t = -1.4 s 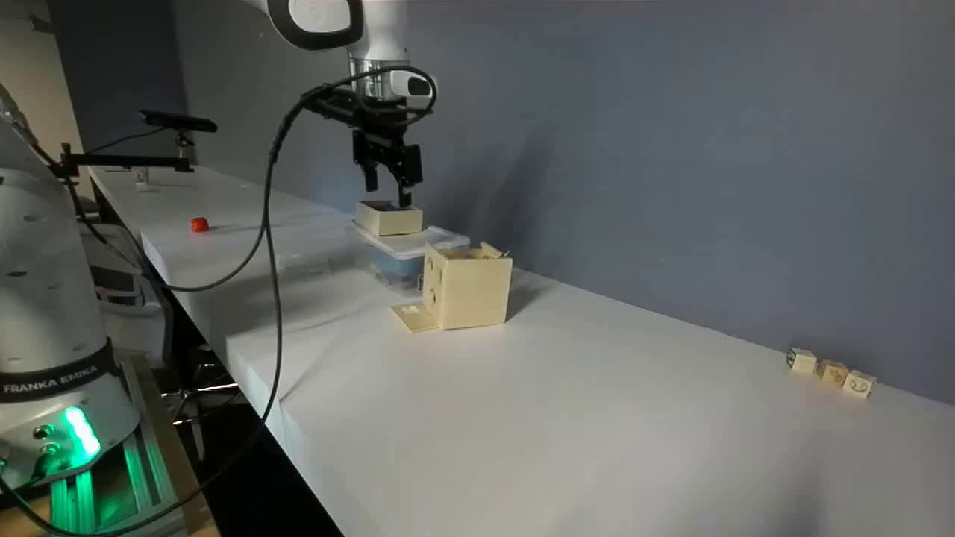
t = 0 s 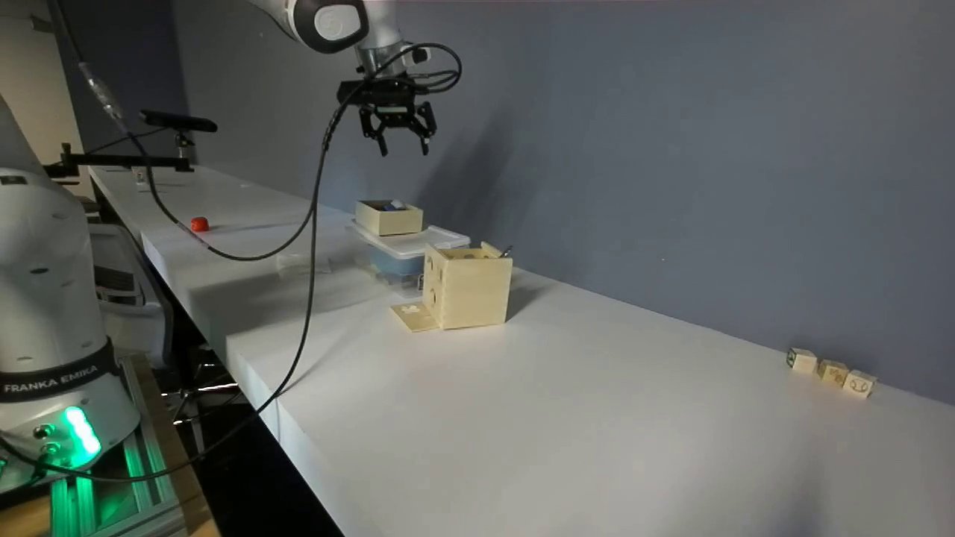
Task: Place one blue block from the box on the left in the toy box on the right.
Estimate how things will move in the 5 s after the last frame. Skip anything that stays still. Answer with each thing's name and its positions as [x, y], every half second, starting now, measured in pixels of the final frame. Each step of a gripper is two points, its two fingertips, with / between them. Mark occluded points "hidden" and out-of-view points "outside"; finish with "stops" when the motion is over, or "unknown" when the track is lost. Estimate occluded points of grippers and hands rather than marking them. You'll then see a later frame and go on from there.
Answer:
blue block: [392, 210] [392, 210] [392, 210] [392, 210] [392, 210] [392, 210] [394, 207] [408, 185] [436, 204] [447, 238] [452, 252]
gripper: [425, 154]/[388, 155] [431, 157]/[395, 162] [423, 164]/[388, 169] [417, 184]/[384, 189] [413, 194]/[382, 199] [407, 205]/[381, 208] [399, 212]/[388, 213] [412, 185]/[401, 187] [443, 200]/[430, 202] [459, 236]/[446, 237] [458, 257]/[447, 256]

